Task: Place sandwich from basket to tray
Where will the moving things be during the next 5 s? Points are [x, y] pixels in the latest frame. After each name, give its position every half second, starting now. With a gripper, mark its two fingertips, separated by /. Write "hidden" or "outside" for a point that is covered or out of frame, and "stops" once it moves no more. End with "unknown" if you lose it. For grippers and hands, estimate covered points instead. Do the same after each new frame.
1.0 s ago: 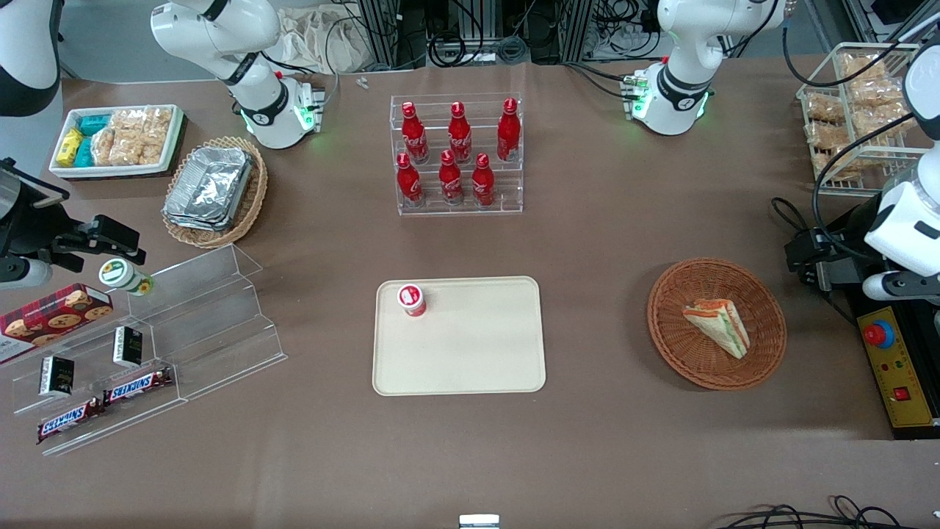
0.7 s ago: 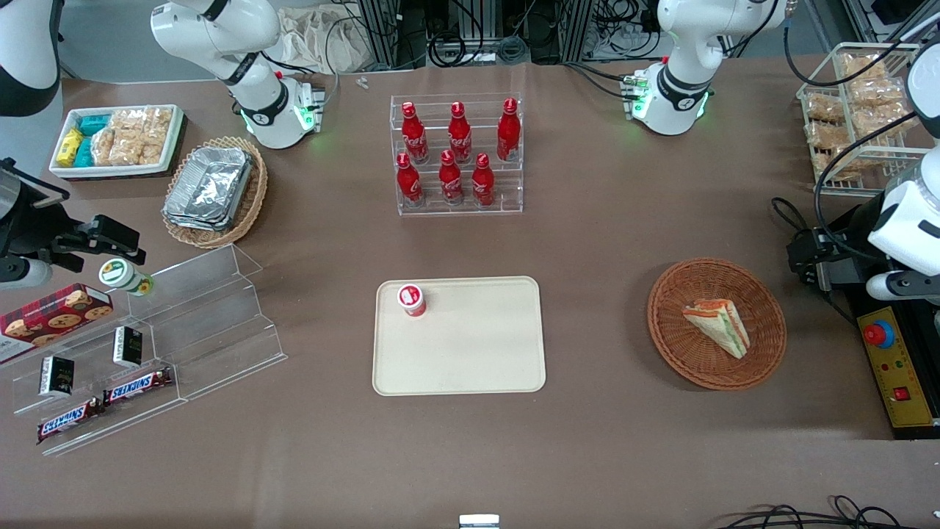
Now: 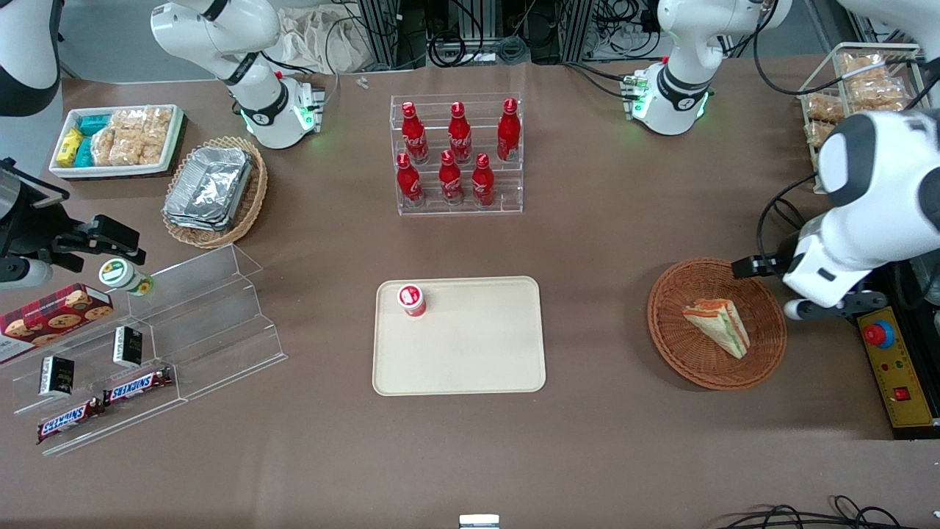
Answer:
wrapped triangular sandwich: [718, 325] [718, 325] [718, 325] [718, 325] [718, 325] [718, 325] [719, 322] [721, 319] [728, 305] [664, 285] [594, 285]
gripper: [738, 277]/[786, 270] [729, 295]/[768, 279] [715, 311]/[747, 290] [716, 311]/[747, 288] [727, 311]/[757, 286] [717, 331]/[741, 303] [713, 331]/[737, 303] [722, 330]/[736, 312] [736, 313]/[741, 306] [671, 286]/[677, 281] [599, 286]/[606, 283]

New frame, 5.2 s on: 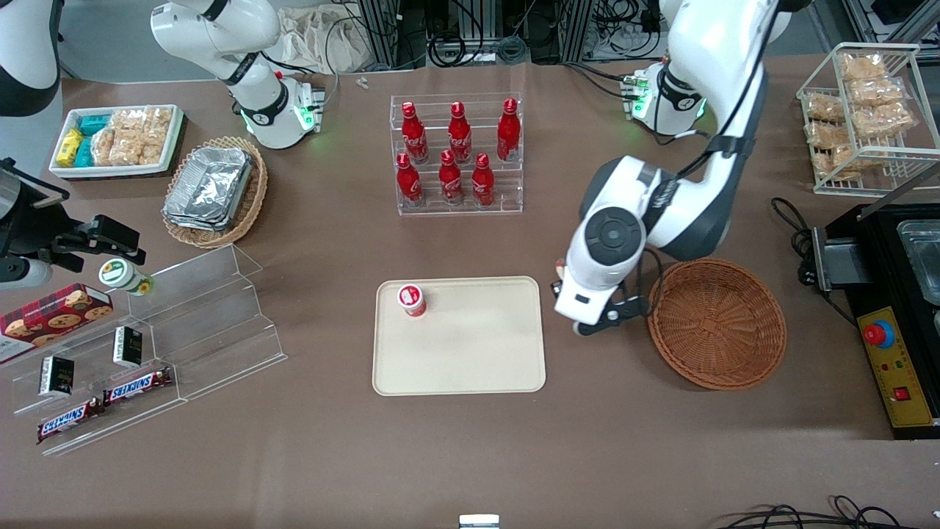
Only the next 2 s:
wrapped triangular sandwich: [571, 289] [539, 314] [520, 326] stops
gripper: [579, 290]/[586, 287] [534, 308]/[541, 307] [519, 322]/[526, 322] [508, 322]/[535, 320] [566, 297]/[613, 294]

